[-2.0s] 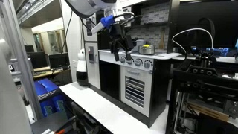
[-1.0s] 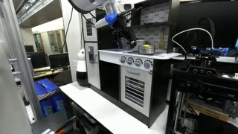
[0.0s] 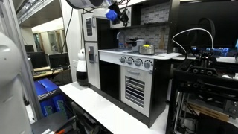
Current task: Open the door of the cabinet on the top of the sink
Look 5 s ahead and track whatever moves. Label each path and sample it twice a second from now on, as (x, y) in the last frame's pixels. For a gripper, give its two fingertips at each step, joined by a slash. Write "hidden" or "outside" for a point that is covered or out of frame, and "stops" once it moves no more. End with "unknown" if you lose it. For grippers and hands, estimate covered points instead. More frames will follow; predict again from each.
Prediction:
gripper: (126, 26)/(116, 24) (126, 25)/(116, 24) (127, 25)/(117, 23) (133, 16)/(121, 15) (139, 16)/(127, 15) (136, 17)/(125, 16) (132, 15)/(121, 13) (132, 15)/(121, 13) (132, 15)/(121, 13) (129, 15)/(118, 13) (125, 15)/(114, 13)

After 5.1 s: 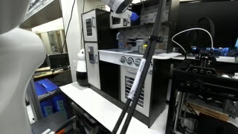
white cabinet door with window: (120, 18) (120, 18) (120, 18) (120, 18) (119, 18) (119, 18) (118, 18) (116, 18) stops
gripper: (125, 15)/(114, 14) (128, 20)/(118, 19) (128, 19)/(118, 19) (128, 18)/(118, 19) (127, 16)/(117, 16) (125, 14)/(115, 15) (120, 14)/(110, 13) (117, 14)/(106, 13) (113, 13)/(102, 11) (113, 13)/(102, 11) (124, 9)/(112, 7)

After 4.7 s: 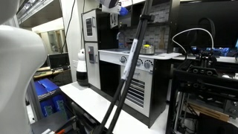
gripper: (116, 12)/(104, 10) (126, 8)/(114, 6) (127, 6)/(114, 4) (128, 12)/(116, 9) (124, 16)/(113, 13) (122, 17)/(112, 14) (117, 19)/(108, 15) (112, 18)/(103, 14) (108, 15)/(99, 11) (103, 12)/(94, 8) (99, 12)/(90, 8)

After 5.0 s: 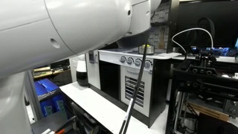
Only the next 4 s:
gripper: (99, 12)/(90, 8) (99, 12)/(91, 8) (108, 9)/(99, 5) (116, 6)/(106, 1) (111, 9)/(101, 5) (112, 15)/(101, 13) (116, 21)/(106, 21) (122, 22)/(113, 24) (118, 21)/(108, 21)

